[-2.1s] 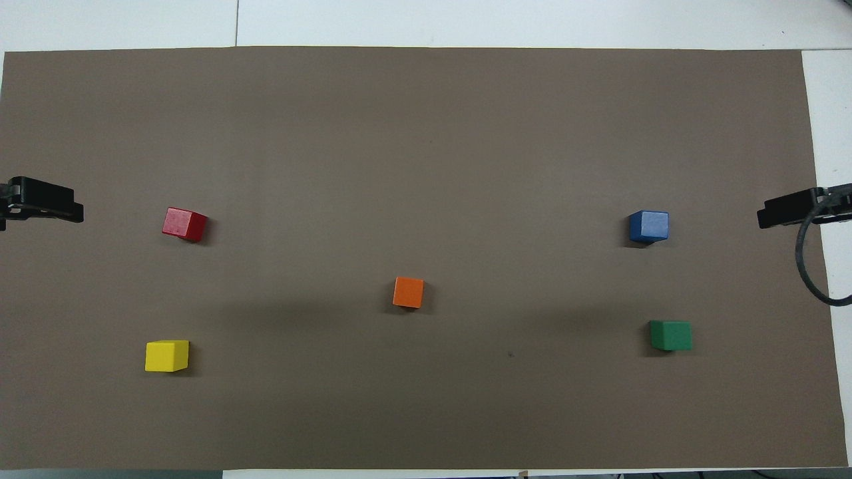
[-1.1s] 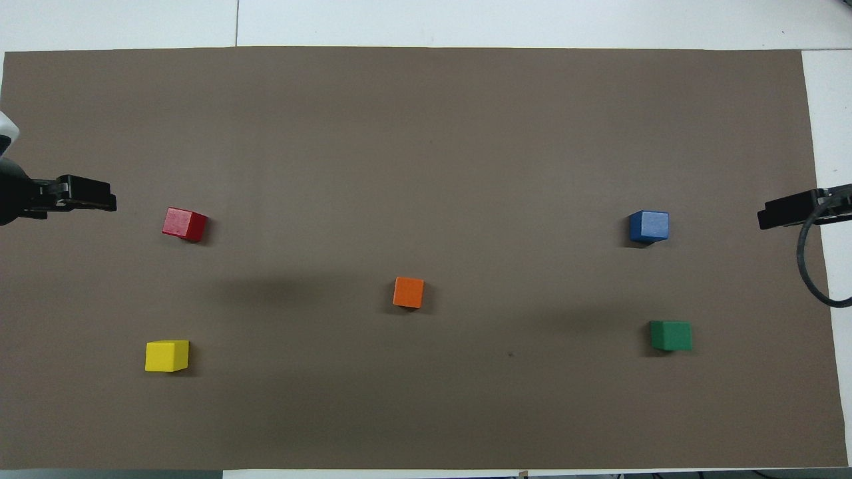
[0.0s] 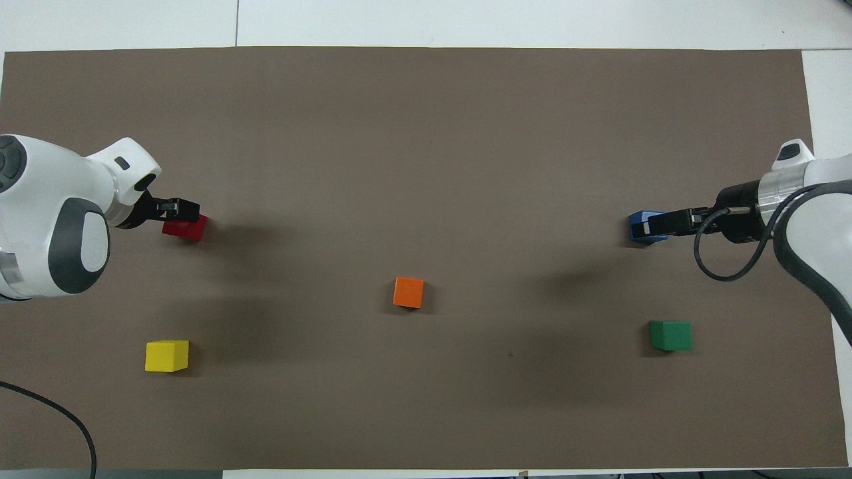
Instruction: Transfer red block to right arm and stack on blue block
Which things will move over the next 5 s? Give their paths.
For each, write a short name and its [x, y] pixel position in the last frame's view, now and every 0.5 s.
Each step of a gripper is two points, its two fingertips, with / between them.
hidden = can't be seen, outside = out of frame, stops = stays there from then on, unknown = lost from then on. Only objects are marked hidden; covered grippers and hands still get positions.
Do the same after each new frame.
red block: [185, 224] [185, 224] [185, 224] [221, 223] [301, 239] [389, 238] [429, 235] [438, 259] [441, 265] [432, 257] [416, 240]
robot's left gripper: [190, 215]/[141, 216] [206, 224]/[159, 223] [197, 221]/[170, 222] [213, 199]/[185, 215] [322, 225]/[303, 261] [398, 214]/[396, 256] [422, 208]/[428, 247] [438, 246]/[443, 286] [439, 246]/[443, 285] [392, 204]/[400, 273] [231, 135]/[227, 203]
robot's right gripper: [676, 230]/[638, 232] [608, 220]/[590, 218] [548, 228]/[551, 229] [489, 234]/[513, 231] [432, 245]/[480, 239] [430, 263]/[485, 253] [422, 263]/[478, 254] [411, 258]/[468, 250] [410, 254]/[442, 249] [406, 246]/[438, 241] [395, 229]/[424, 224]

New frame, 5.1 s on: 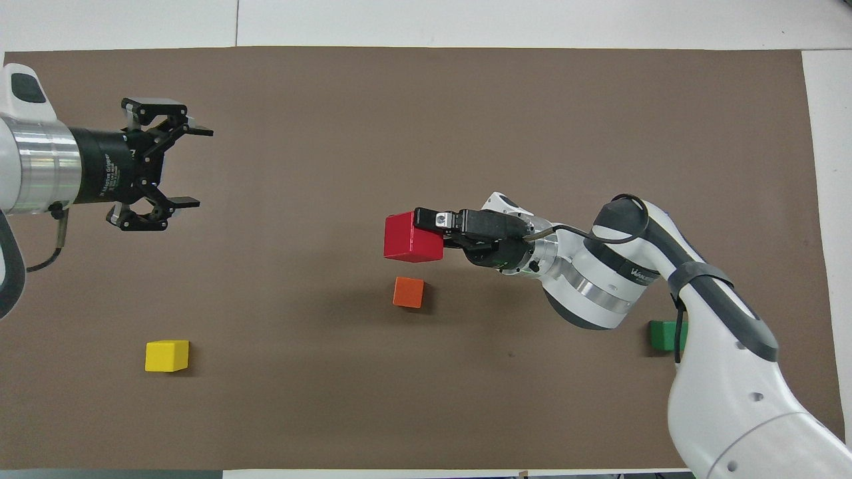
red block: [413, 237] [435, 233] [518, 242] [619, 234] [672, 230] [671, 228] [665, 225] stops
robot's left gripper: [204, 133]/[194, 198] [154, 153]/[104, 193] [60, 184]/outside [71, 208]/outside [75, 212]/outside [57, 225]/outside [60, 203]/outside [66, 207]/outside [78, 213]/outside stops
robot's right gripper: [390, 225]/[416, 219] [419, 222]/[427, 215] [509, 229]/[495, 230] [630, 221]/[602, 226] [679, 219]/[645, 221] [681, 218]/[649, 219] [673, 216]/[642, 217] [672, 215]/[642, 215] [675, 215]/[642, 214] [692, 207]/[640, 206] [739, 179]/[677, 186]

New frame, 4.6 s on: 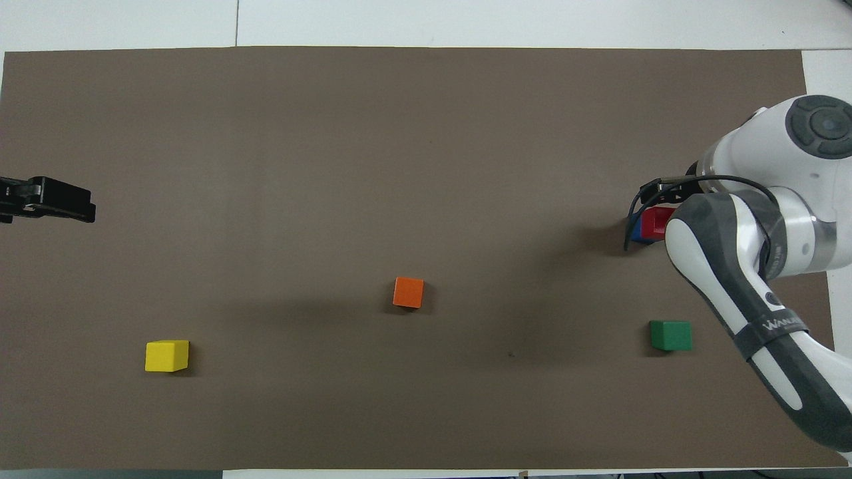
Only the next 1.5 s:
robot's right gripper: [705, 198]/[650, 200] [752, 183]/[688, 191] [812, 219]/[738, 227] [843, 236]/[766, 241]

